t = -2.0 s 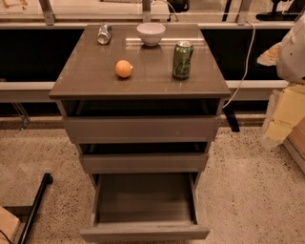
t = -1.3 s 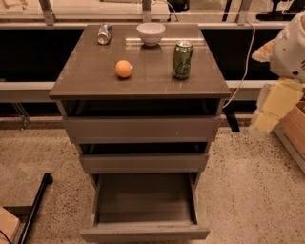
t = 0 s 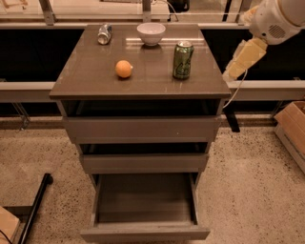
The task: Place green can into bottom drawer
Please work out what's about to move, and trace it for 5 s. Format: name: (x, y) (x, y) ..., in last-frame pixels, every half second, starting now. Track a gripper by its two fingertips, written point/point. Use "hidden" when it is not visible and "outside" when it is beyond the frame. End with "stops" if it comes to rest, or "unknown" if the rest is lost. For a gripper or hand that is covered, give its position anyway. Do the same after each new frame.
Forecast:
robot gripper: (226, 78)/(242, 18) (212, 76)/(232, 19) (197, 73)/(223, 19) (182, 65)/(209, 19) (166, 56)/(195, 19) (147, 68)/(171, 30) (144, 70)/(167, 32) (148, 68)/(172, 31) (150, 68)/(175, 30) (156, 67)/(181, 29) (166, 65)/(192, 29)

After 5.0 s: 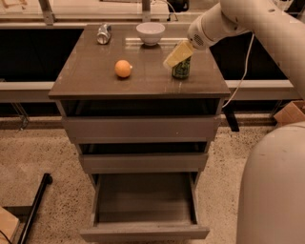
green soda can: (183, 60) (183, 60) (181, 60) (180, 59) (181, 54) (165, 52) (150, 69) (150, 90) (152, 104) (147, 107) (148, 118)
robot gripper: (166, 65)/(192, 29) (169, 67)/(194, 32) (170, 65)/(188, 40) (172, 61)/(183, 46) (172, 58)/(183, 42) (153, 58)/(165, 40) (137, 76)/(151, 58) (138, 97)/(152, 79) (142, 109)/(154, 91) (137, 112)/(149, 94) (139, 123)/(151, 104)

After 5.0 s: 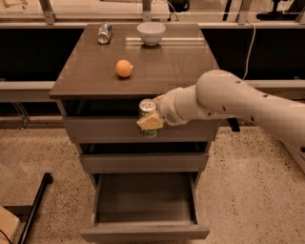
green soda can: (148, 118) (154, 135) (156, 147) (155, 154) (154, 164) (153, 173) (152, 179) (149, 184) (149, 191) (152, 196) (154, 200)
robot gripper: (139, 123)/(151, 104) (146, 140)/(157, 121) (148, 151)/(160, 132) (147, 158)/(159, 140) (147, 168)/(158, 151) (147, 177)/(158, 162) (146, 183)/(157, 167) (142, 187)/(154, 172) (142, 194)/(152, 181) (145, 198)/(155, 185) (148, 203)/(158, 190)

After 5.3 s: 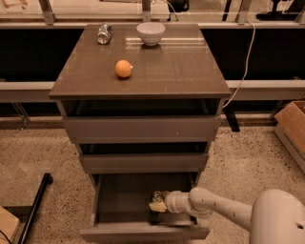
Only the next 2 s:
green soda can: (156, 203) (162, 202) (166, 199) (165, 201) (165, 204)
robot gripper: (150, 205)/(160, 193) (155, 205)/(165, 193) (159, 202)/(169, 190) (158, 203)/(170, 189) (155, 208)/(173, 186)

